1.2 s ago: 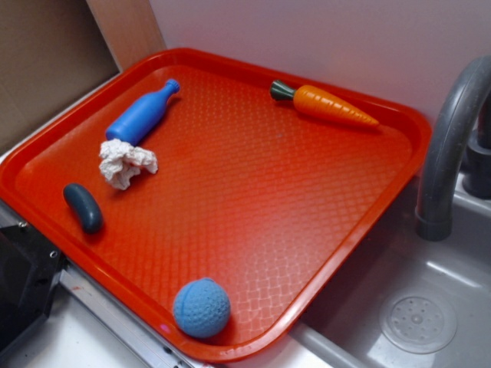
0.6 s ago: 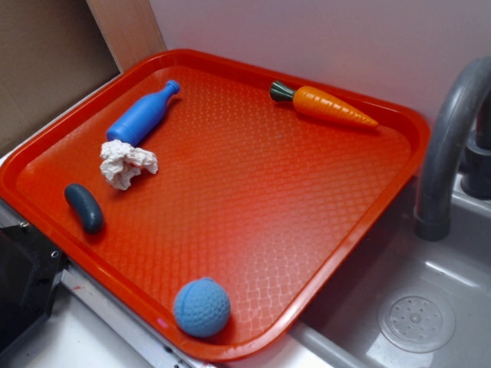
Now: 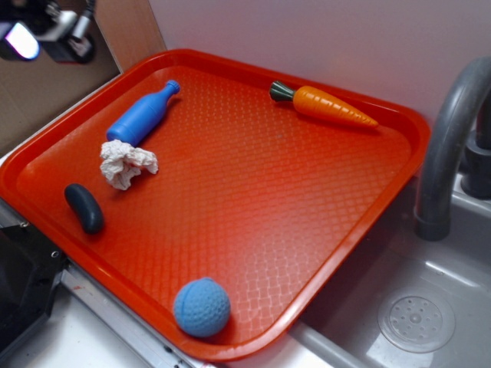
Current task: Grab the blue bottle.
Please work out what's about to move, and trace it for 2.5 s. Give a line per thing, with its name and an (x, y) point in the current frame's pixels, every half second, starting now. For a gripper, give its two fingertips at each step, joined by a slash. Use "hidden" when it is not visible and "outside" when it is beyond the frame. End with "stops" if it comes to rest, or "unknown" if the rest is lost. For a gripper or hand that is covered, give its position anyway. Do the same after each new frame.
blue bottle: (141, 116) (141, 116) (141, 116) (141, 116) (141, 114) (124, 92)
robot's right gripper: (30, 43)/(77, 43) (80, 70)/(126, 67) (101, 91)/(146, 93) (113, 113)/(155, 118) (126, 116)/(159, 121) (114, 79)/(146, 88)

